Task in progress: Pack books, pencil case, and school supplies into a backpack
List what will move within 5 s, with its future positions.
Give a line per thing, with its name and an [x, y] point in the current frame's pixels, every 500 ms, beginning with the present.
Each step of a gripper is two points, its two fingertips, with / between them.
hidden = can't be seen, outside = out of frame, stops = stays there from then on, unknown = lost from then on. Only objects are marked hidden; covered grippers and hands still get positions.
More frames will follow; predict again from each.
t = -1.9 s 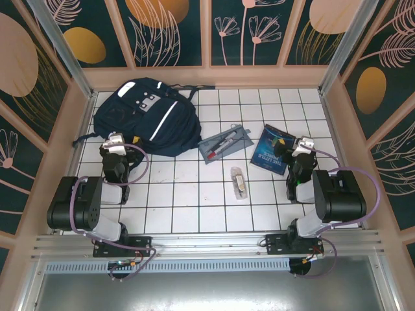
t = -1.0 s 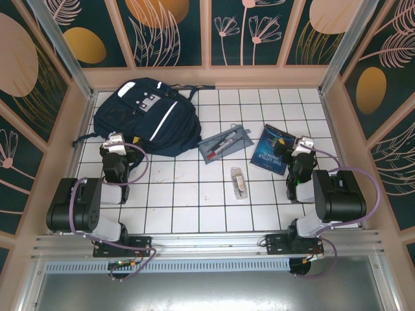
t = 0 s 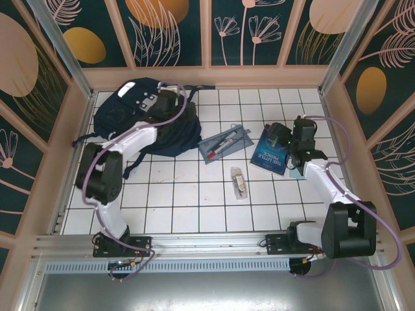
navy blue backpack: [148, 118] [148, 119] [148, 125] [153, 139] [162, 157] [163, 157] [163, 157] [174, 142] [183, 135] stops
grey mesh pencil case: [225, 144] [225, 144] [224, 145] [225, 145] [227, 146] [228, 146] [228, 147] [232, 145] [238, 134] stops
left gripper: [193, 108]/[193, 113] [199, 117]/[199, 121] [192, 123]/[192, 126] [190, 141]/[191, 144] [184, 144]/[185, 154] [153, 141]/[155, 154] [146, 154]/[148, 161] [170, 160]/[172, 164] [184, 149]/[186, 159] [173, 149]/[175, 161] [162, 153]/[164, 161]
right gripper: [273, 126]/[269, 138] [264, 126]/[260, 139] [248, 123]/[245, 134] [234, 119]/[231, 130] [215, 117]/[214, 127] [195, 120]/[195, 131] [198, 141]/[198, 149] [207, 116]/[207, 122] [216, 96]/[215, 106] [215, 119]/[214, 131] [208, 141]/[207, 154]

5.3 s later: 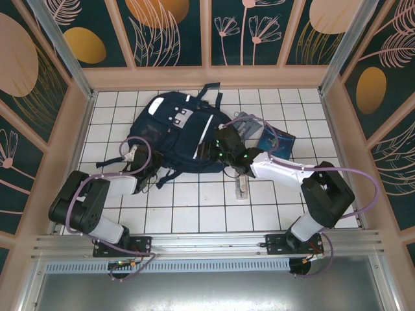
navy blue backpack: [185, 133] [197, 124] [198, 124] [198, 125] [199, 125] [199, 124] [197, 122] [195, 119] stops
grey mesh pencil case: [240, 132] [246, 129] [247, 129] [247, 129] [247, 129] [247, 129] [247, 130] stops
left gripper: [161, 154]/[163, 157] [173, 140]/[174, 143] [174, 138]/[175, 141] [174, 137]/[176, 140] [175, 137]/[176, 141] [174, 138]/[175, 141] [171, 134]/[172, 139] [168, 128]/[170, 135] [169, 129]/[170, 140] [173, 137]/[174, 144] [172, 138]/[173, 141]
right gripper: [200, 144]/[200, 157] [185, 155]/[184, 167] [182, 154]/[181, 166] [181, 153]/[181, 162] [188, 154]/[188, 160] [201, 158]/[201, 162] [203, 158]/[204, 162] [187, 150]/[188, 154] [176, 145]/[176, 150] [179, 149]/[179, 153] [196, 153]/[197, 157]

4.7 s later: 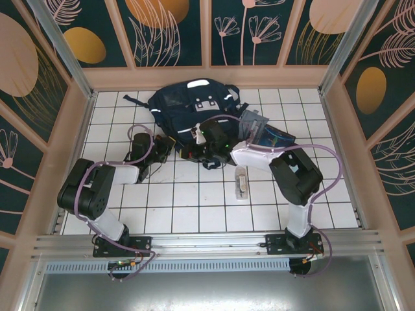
navy blue backpack: [195, 117] [194, 119] [188, 117] [182, 115] [179, 115] [179, 117] [178, 119] [172, 119] [165, 120] [169, 122] [177, 120]
left gripper: [174, 140]/[175, 143] [171, 137]/[172, 139] [164, 136]/[161, 149] [157, 136]/[150, 159] [154, 137]/[147, 161] [157, 141]/[155, 152] [157, 143]/[158, 146] [153, 143]/[154, 145] [153, 145]/[153, 149] [169, 145]/[167, 154] [203, 140]/[201, 151]
right gripper: [182, 152]/[182, 155] [206, 154]/[207, 157] [192, 145]/[193, 149] [178, 137]/[179, 141] [175, 137]/[176, 141] [188, 148]/[188, 152] [202, 148]/[203, 151] [210, 132]/[211, 135] [213, 125]/[214, 132] [237, 130]/[237, 140] [268, 136]/[267, 146]

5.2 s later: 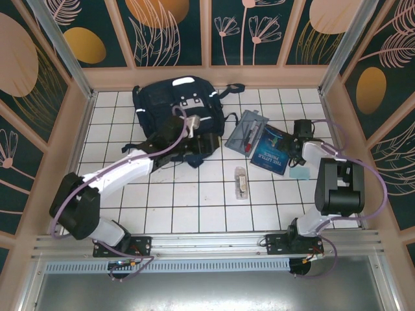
blue Little Prince book: [273, 150] [273, 150] [266, 150] [265, 148] [264, 135] [260, 115] [250, 112] [239, 108] [230, 105] [216, 103] [213, 104]
left gripper: [217, 137]/[214, 150] [245, 132]/[243, 142] [261, 138]/[258, 146] [265, 139]/[260, 147] [255, 127]/[245, 139] [238, 109]/[219, 126] [236, 112]/[225, 124] [234, 116]/[231, 121] [227, 113]/[225, 117] [214, 109]/[213, 113] [212, 111]/[210, 115]
right gripper: [280, 139]/[279, 148] [276, 139]/[276, 148] [272, 143]/[276, 153] [272, 150]/[275, 158] [270, 141]/[273, 146] [267, 120]/[268, 124] [257, 117]/[260, 122] [248, 115]/[251, 119] [233, 108]/[252, 126] [218, 116]/[232, 131] [219, 113]/[224, 121]

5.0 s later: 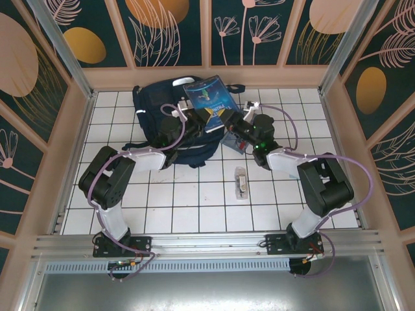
navy blue backpack: [180, 120] [180, 120] [180, 120] [180, 120] [178, 119] [181, 120] [184, 122] [185, 123] [187, 124] [187, 125] [191, 126]
blue Little Prince book: [213, 104] [234, 104] [255, 112] [266, 125] [265, 126] [259, 127] hidden hidden hidden hidden [199, 125]
left gripper: [212, 111]/[210, 115] [214, 110]/[211, 120] [214, 120]/[211, 129] [213, 134]/[208, 142] [208, 136]/[205, 139] [207, 118]/[204, 120] [208, 110]/[206, 113] [210, 106]/[207, 109] [211, 102]/[209, 105] stops
right gripper: [219, 113]/[224, 121] [238, 112]/[241, 117] [257, 120]/[260, 125] [267, 133]/[268, 138] [265, 134]/[267, 139] [262, 135]/[264, 139] [246, 133]/[248, 137] [226, 131]/[228, 134] [207, 128]/[209, 132] [206, 131]/[208, 134] [215, 122]/[218, 146]

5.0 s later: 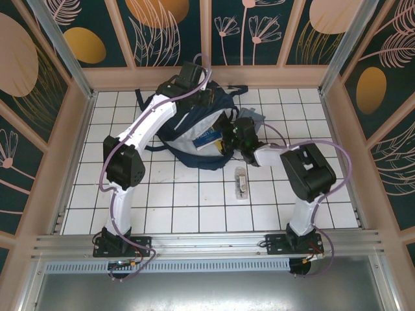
navy blue backpack: [191, 126] [197, 128] [197, 129] [194, 129] [191, 129] [187, 128] [165, 140] [161, 140] [161, 141] [164, 147] [167, 154]
left gripper: [213, 101]/[210, 104] [217, 104]/[214, 107] [217, 106]/[214, 109] [214, 110]/[212, 112] [211, 113]/[209, 116] [208, 117]/[206, 119] [186, 133]/[183, 138] [193, 121]/[188, 130] [205, 123]/[200, 125] [212, 134]/[208, 137] [220, 145]/[217, 148]
right gripper: [215, 122]/[218, 146] [219, 132]/[224, 147] [216, 137]/[223, 154] [221, 136]/[225, 152] [226, 134]/[229, 147] [232, 132]/[232, 143] [226, 128]/[226, 136] [220, 127]/[220, 135] [230, 128]/[230, 136] [235, 133]/[234, 141] [240, 138]/[239, 146]

